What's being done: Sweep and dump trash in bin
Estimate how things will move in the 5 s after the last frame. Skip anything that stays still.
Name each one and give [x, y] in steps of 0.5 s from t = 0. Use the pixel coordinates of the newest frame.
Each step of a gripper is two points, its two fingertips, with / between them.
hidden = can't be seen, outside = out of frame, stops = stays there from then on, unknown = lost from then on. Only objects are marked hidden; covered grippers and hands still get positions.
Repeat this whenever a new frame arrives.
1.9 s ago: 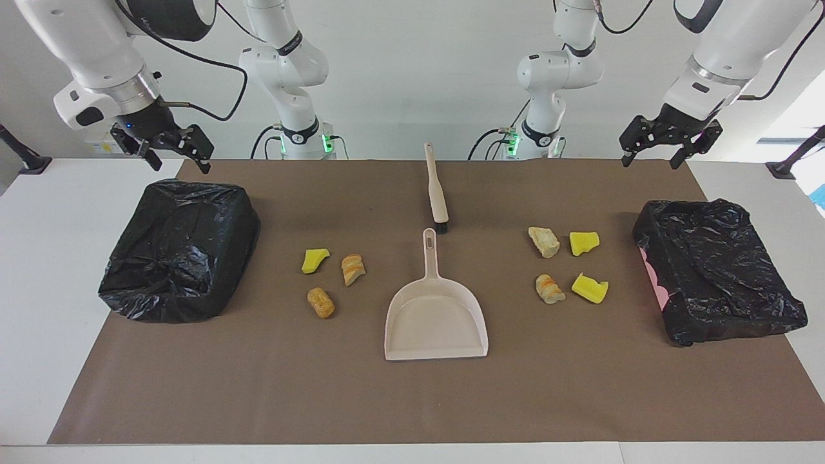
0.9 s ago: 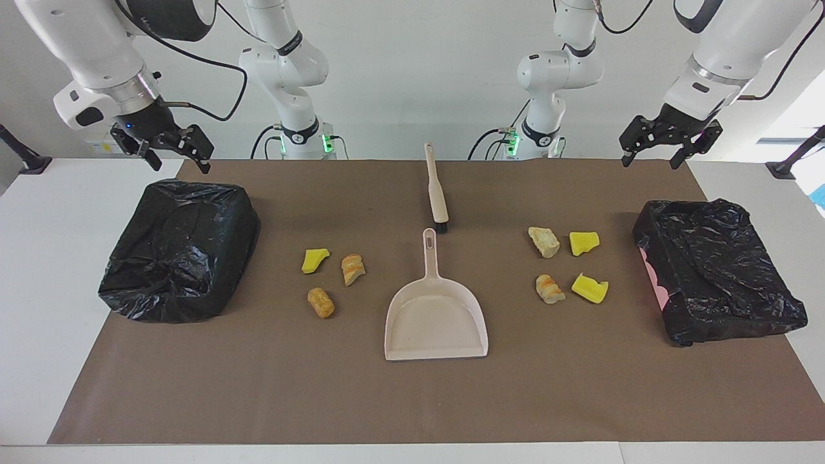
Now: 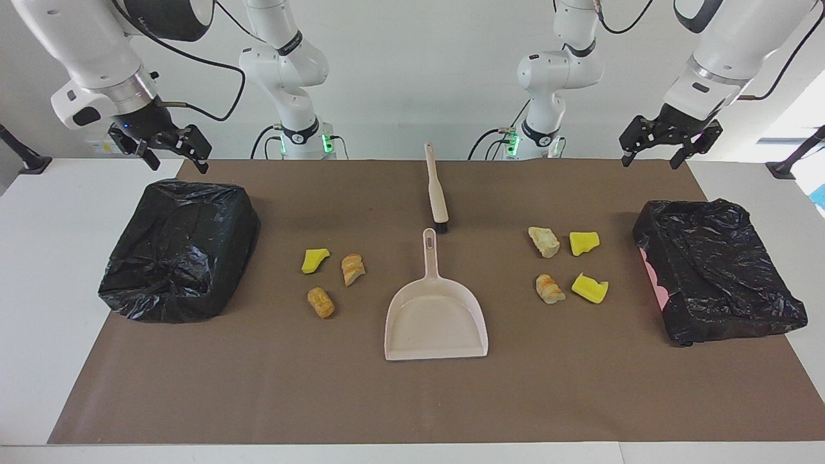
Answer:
robot's left gripper: [629, 163]/[673, 165] [629, 163]/[673, 165] [629, 163]/[673, 165] [628, 163]/[673, 165] [607, 162]/[652, 165] [566, 160]/[606, 164] [515, 157]/[553, 159] [474, 151]/[508, 153] [446, 160]/[478, 161] [426, 169]/[456, 170] [422, 167]/[452, 169]
robot's right gripper: [158, 167]/[203, 170] [159, 166]/[204, 169] [162, 164]/[206, 167] [186, 165]/[230, 168] [217, 177]/[261, 179] [277, 216]/[320, 213] [340, 247]/[379, 245] [390, 259]/[427, 259] [407, 260]/[434, 260] [419, 260]/[442, 259] [421, 261]/[433, 261]

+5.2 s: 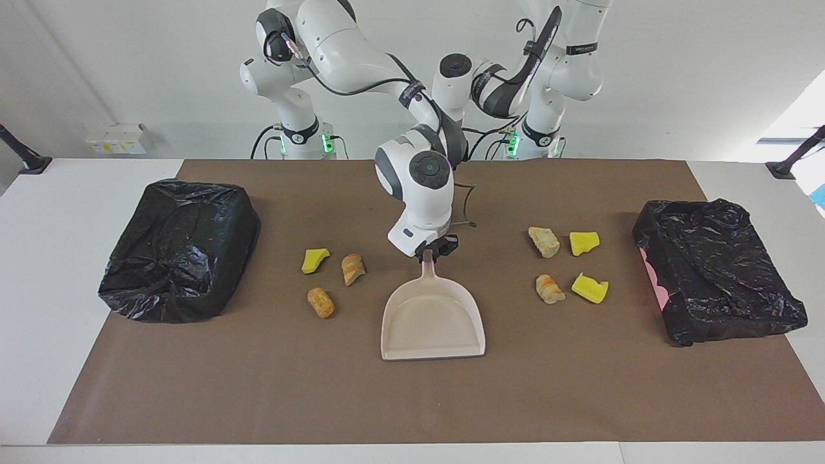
beige dustpan: [432, 312] [422, 318] [404, 324] [390, 325] [399, 313] [417, 256] [422, 232] stops
beige hand brush with black bristles: hidden [437, 192] [436, 194] [443, 195] [512, 196] [603, 219] [619, 228] [600, 230] [542, 232] [510, 233] [477, 223]
pale bread piece: [544, 241] [544, 241] [544, 241] [544, 241] [544, 241] [544, 241] [544, 241] [540, 242] [518, 243] [485, 242] [437, 228]
yellow sponge piece: [584, 242] [584, 242] [584, 242] [584, 242] [584, 242] [584, 242] [584, 242] [575, 243] [534, 247] [500, 246] [454, 234]
robot's left gripper: [422, 166]/[451, 168] [426, 167]/[444, 168] [432, 168]/[440, 168] [463, 162]/[472, 162] [543, 172]/[552, 172] [604, 190]/[613, 189] [599, 201]/[607, 199] [569, 202]/[578, 201] [529, 201]/[537, 201] [490, 200]/[499, 201] [455, 186]/[463, 188]
robot's right gripper: [420, 261]/[432, 261] [410, 262]/[423, 262] [372, 263]/[385, 260] [360, 261]/[373, 257] [377, 246]/[389, 239] [373, 219]/[381, 210] [376, 212]/[380, 203] [376, 217]/[379, 209] stops

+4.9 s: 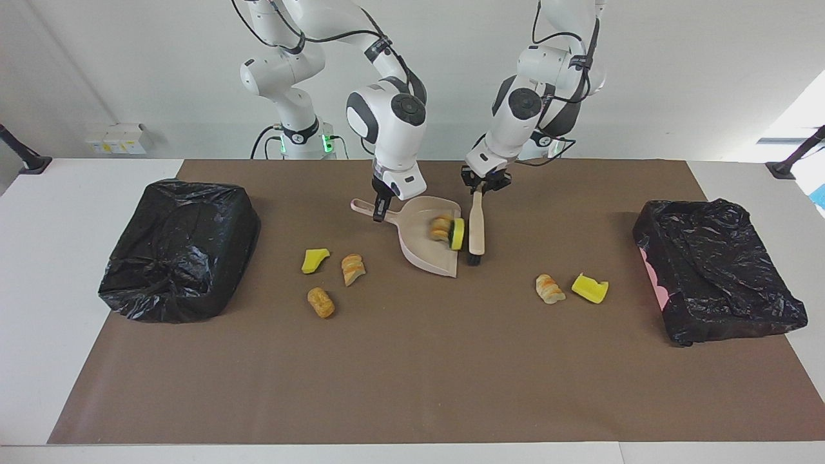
beige hand brush with black bristles: [476, 223] [491, 221] [550, 238] [610, 273] [624, 290] [576, 289] [522, 269] [482, 249] [464, 238] [476, 238] [496, 253]
pale bread piece: [440, 228] [419, 226] [418, 226] [418, 226] [418, 226] [418, 226] [418, 226] [418, 226] [419, 227] [422, 231] [428, 236]
yellow sponge piece: [458, 233] [427, 244] [424, 245] [424, 245] [424, 245] [424, 245] [423, 245] [417, 243] [415, 244] [419, 249] [423, 254]
striped croissant piece: [549, 289] [549, 289] [549, 289] [549, 289] [547, 289] [532, 289] [482, 270] [452, 251] [437, 242] [443, 246] [448, 251]
yellow sponge piece: [589, 289] [589, 289] [589, 289] [589, 289] [585, 289] [555, 292] [504, 271] [470, 246] [454, 233] [461, 238] [460, 237]
robot's left gripper: [455, 186]/[464, 189] [483, 186]/[492, 188] [552, 206]/[562, 206] [616, 245]/[627, 246] [614, 254]/[624, 256] [571, 252]/[581, 254] [525, 236]/[534, 238] [486, 216]/[494, 220] [466, 199]/[474, 202] [466, 202]/[475, 203] [481, 219]/[490, 219]

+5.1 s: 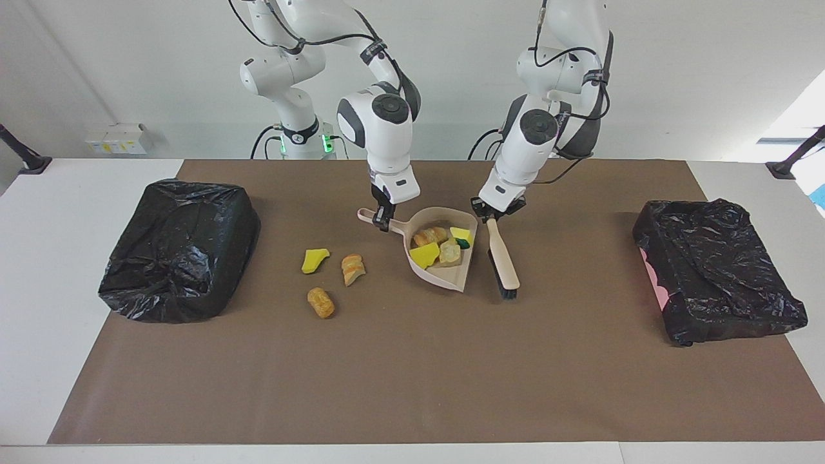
beige dustpan: [433, 245] [427, 247] [409, 243] [355, 234] [269, 223] [190, 224] [147, 221] [133, 212] [120, 200] [104, 186] [119, 188]
beige hand brush with black bristles: [500, 256] [535, 250] [523, 238] [489, 222] [442, 206] stops
pale bread piece: [429, 237] [423, 239] [404, 235] [348, 228] [261, 219] [182, 219] [144, 213] [147, 209] [158, 212] [169, 222] [170, 222]
yellow sponge piece: [424, 255] [416, 258] [398, 257] [344, 251] [258, 242] [174, 241] [136, 236] [135, 233] [142, 236] [148, 246] [148, 246]
striped croissant piece: [449, 253] [441, 255] [424, 252] [371, 243] [285, 233] [204, 237] [168, 233] [169, 231] [183, 236] [210, 246] [210, 246]
yellow sponge piece: [460, 237] [454, 239] [437, 234] [382, 224] [294, 211] [217, 218] [182, 214] [185, 222] [194, 231] stops
robot's left gripper: [486, 222]/[495, 221] [524, 204]/[533, 203] [485, 189]/[494, 189] [432, 181]/[440, 180] [428, 179]/[436, 178] [428, 180]/[437, 179] [426, 187]/[454, 185] [462, 207]/[493, 205] [515, 220]/[547, 218] [572, 218]/[606, 218] [614, 188]/[654, 188]
robot's right gripper: [384, 231]/[388, 222] [368, 232]/[373, 223] [326, 234]/[330, 223] [268, 232]/[270, 221] [201, 230]/[204, 219] [125, 220]/[131, 209] [78, 213]/[84, 202] [58, 195]/[64, 184] [28, 162]/[36, 151] [36, 150]/[44, 140] [111, 173]/[119, 163]

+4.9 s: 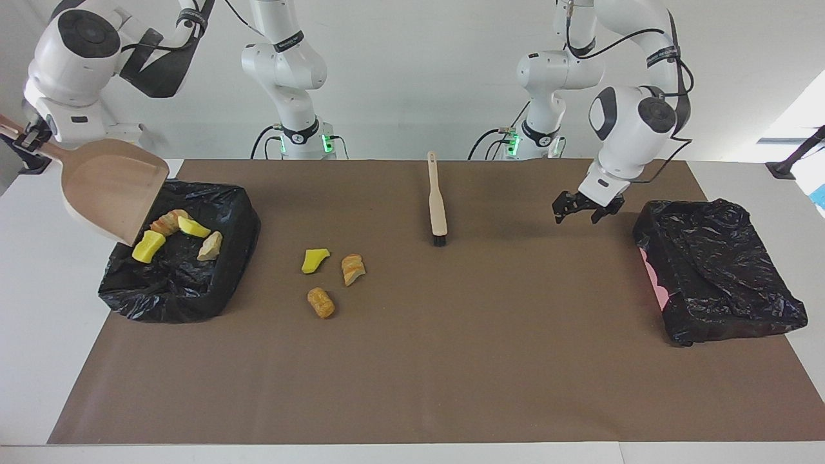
beige dustpan: [107, 186] [224, 207] [255, 222] [302, 237] [356, 255] [402, 277] [428, 293] stops
robot's left gripper: [612, 192]/[652, 192] [627, 169]/[670, 168] [629, 170]/[671, 169] [628, 170]/[670, 169] [630, 169]/[673, 168] [625, 170]/[669, 170] [627, 163]/[671, 164] stops
robot's right gripper: [104, 171]/[111, 161] [166, 172]/[176, 163] [209, 173]/[222, 167] [268, 182]/[281, 178] [341, 199]/[353, 197] [389, 224]/[402, 223] [426, 244]/[438, 245] [416, 233]/[447, 234] [417, 199]/[452, 199] [422, 173]/[453, 173] [422, 163]/[452, 164]

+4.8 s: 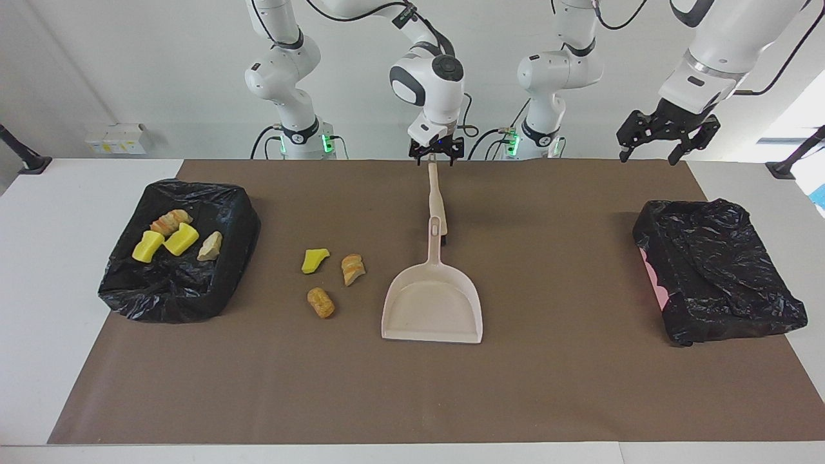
beige hand brush with black bristles: [437, 204] [437, 204] [437, 204] [435, 205] [425, 208] [403, 208] [362, 205] [318, 219] [289, 238] [284, 258] [300, 271]
robot's left gripper: [627, 159]/[672, 161] [626, 158]/[671, 160] [627, 158]/[672, 160] [632, 158]/[677, 159] [631, 158]/[676, 159] [582, 158]/[626, 163] [500, 187]/[540, 191] [438, 224]/[475, 227] [419, 237]/[453, 241] [417, 242]/[449, 246] [430, 248]/[441, 249]
robot's right gripper: [420, 164]/[450, 164] [424, 168]/[451, 168] [421, 182]/[441, 182] [427, 188]/[435, 188] [422, 190]/[430, 190] [391, 176]/[400, 178] [353, 177]/[362, 179] [318, 191]/[327, 193] [278, 205]/[288, 206] [279, 225]/[289, 224] [283, 248]/[293, 245]

